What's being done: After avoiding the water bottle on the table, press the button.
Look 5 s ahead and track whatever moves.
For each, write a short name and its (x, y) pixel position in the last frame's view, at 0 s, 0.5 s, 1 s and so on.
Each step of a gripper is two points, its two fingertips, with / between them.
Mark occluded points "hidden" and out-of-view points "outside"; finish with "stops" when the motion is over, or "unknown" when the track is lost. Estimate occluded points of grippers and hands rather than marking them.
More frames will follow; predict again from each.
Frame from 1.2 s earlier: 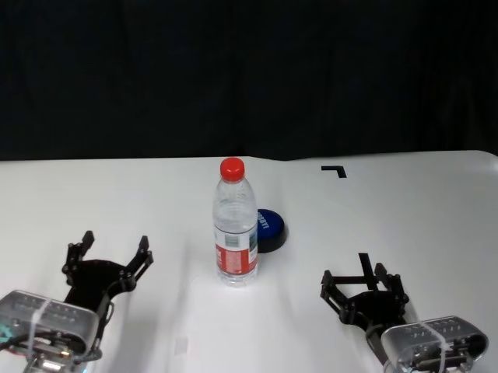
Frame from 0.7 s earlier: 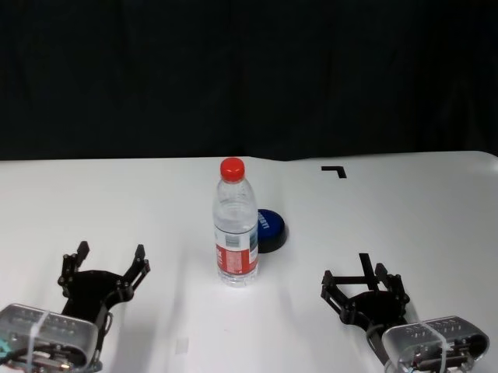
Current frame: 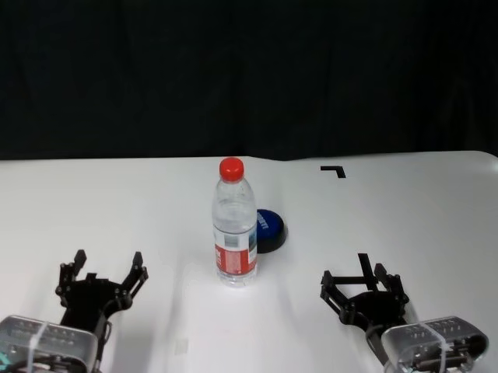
right gripper: (327, 272)/(379, 265) (327, 272)/(379, 265) (326, 270)/(378, 263) (325, 269)/(377, 261) (324, 258)/(376, 250) (323, 242)/(374, 232) (320, 228)/(370, 217) (317, 218)/(365, 205) (305, 214)/(350, 199) (294, 207)/(338, 192) (286, 196)/(329, 182)

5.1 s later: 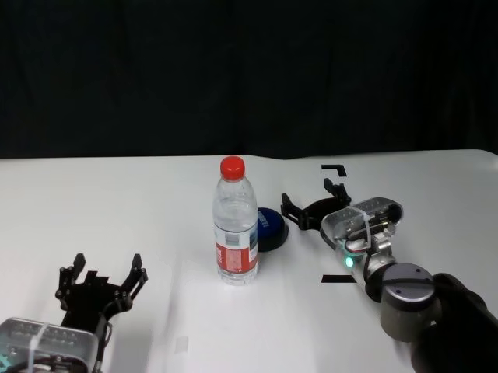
right gripper: (284, 194)/(327, 180) (272, 194)/(313, 177) (265, 199)/(307, 182) (265, 215)/(307, 194) (266, 217)/(308, 195) (273, 214)/(315, 194) (287, 204)/(332, 188) (302, 194)/(348, 181) (309, 215)/(357, 202) (308, 239)/(357, 225) (297, 262)/(347, 247)

